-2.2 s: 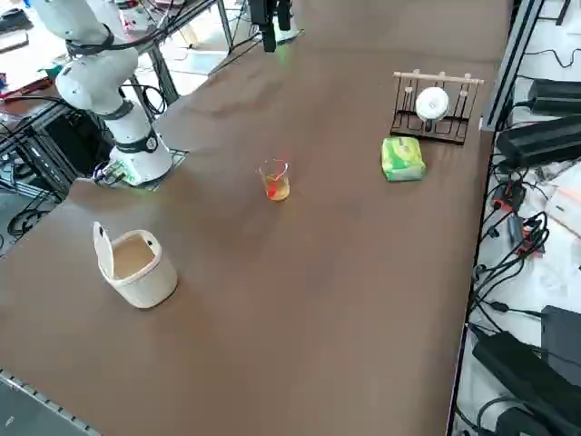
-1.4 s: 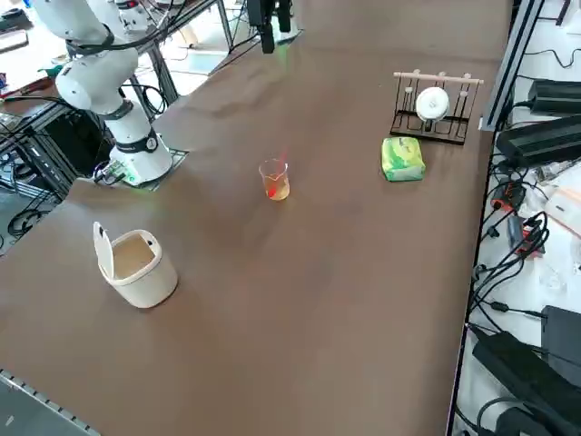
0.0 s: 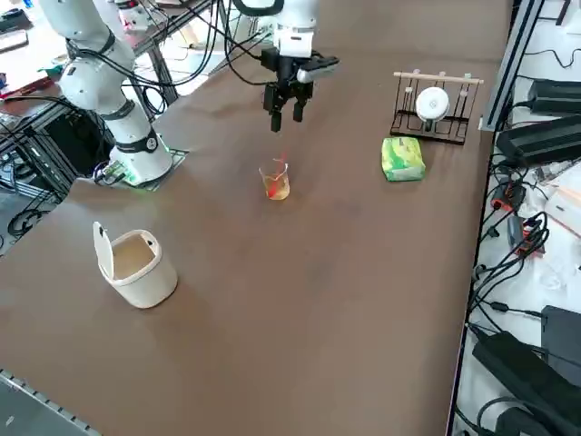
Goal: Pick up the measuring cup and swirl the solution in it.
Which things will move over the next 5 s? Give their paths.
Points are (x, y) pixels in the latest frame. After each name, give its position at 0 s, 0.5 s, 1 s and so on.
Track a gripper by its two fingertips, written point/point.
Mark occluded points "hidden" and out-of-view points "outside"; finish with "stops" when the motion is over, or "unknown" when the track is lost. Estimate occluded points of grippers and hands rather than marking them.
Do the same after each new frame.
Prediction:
red plastic spoon: (277, 176) (277, 176) (277, 176) (277, 176) (277, 176) (277, 176) (278, 172) (279, 168) (281, 164) (272, 157) (264, 150)
gripper: (275, 131)/(298, 122) (275, 144)/(297, 138) (277, 154)/(297, 148) (277, 155)/(295, 150) (277, 157)/(293, 153) (276, 158)/(289, 155) (279, 159)/(285, 157) (283, 157)/(283, 157) (284, 144)/(284, 144) (276, 130)/(276, 130) (263, 121)/(264, 121)

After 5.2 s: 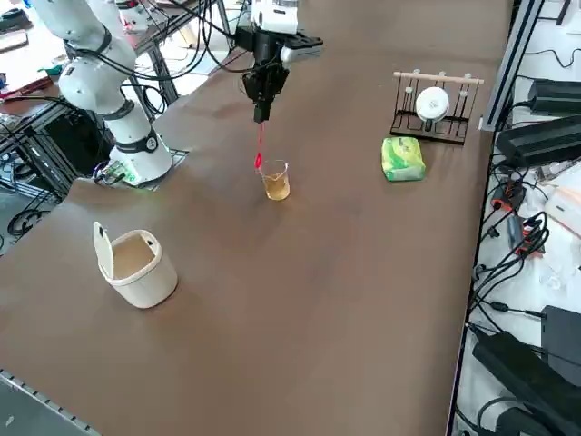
red plastic spoon: (260, 146) (260, 144) (261, 141) (267, 144) (268, 151) (269, 159) (270, 167) (273, 174) (273, 173) stops
gripper: (261, 121)/(261, 121) (256, 125)/(256, 124) (261, 118)/(261, 117) (266, 122)/(267, 122) (270, 132)/(270, 132) (271, 143)/(272, 142) (269, 151)/(269, 150) (272, 157)/(272, 156) (278, 160)/(279, 159) (283, 154)/(283, 153) (274, 153)/(274, 152)

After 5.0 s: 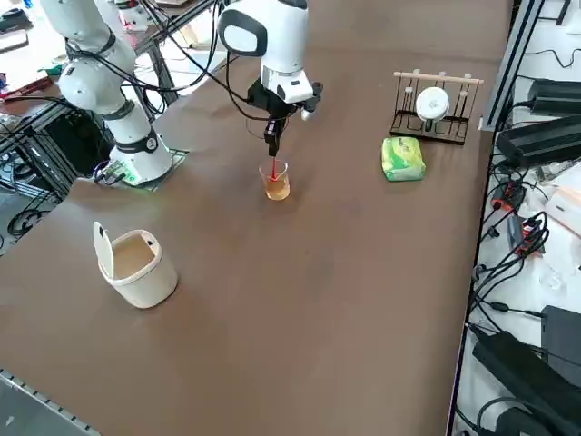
red plastic spoon: (273, 169) (272, 174) (274, 178) (280, 177) (275, 176) (271, 177) (274, 183) (280, 178) (287, 170) (279, 171) (271, 173)
gripper: (274, 153)/(274, 152) (269, 156)/(269, 155) (275, 164)/(275, 164) (283, 158)/(283, 158) (278, 154)/(278, 153) (269, 164)/(269, 163) (271, 172)/(271, 172) (284, 163)/(285, 162) (289, 153)/(290, 153) (280, 152)/(281, 151) (273, 157)/(273, 156)

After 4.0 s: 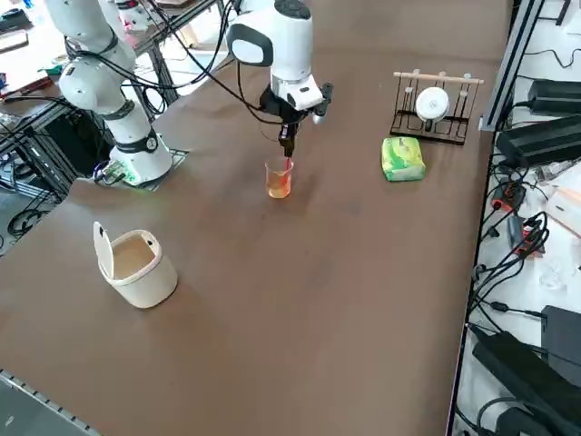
red plastic spoon: (287, 170) (279, 171) (271, 173) (275, 174) stops
gripper: (289, 153)/(290, 153) (280, 152)/(281, 151) (273, 157)/(273, 156) (273, 161)/(273, 161) (277, 162)/(277, 161) (282, 157)/(283, 156) (281, 161)/(281, 161) (281, 161)/(282, 159) (281, 160)/(287, 150) (286, 151)/(295, 137) (296, 128)/(307, 115)

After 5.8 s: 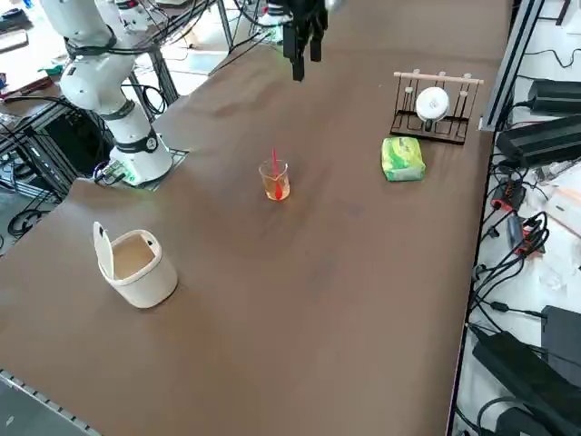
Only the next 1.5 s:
gripper: (298, 79)/(316, 60) (294, 55)/(313, 37) (269, 49)/(291, 32) (252, 46)/(274, 27)

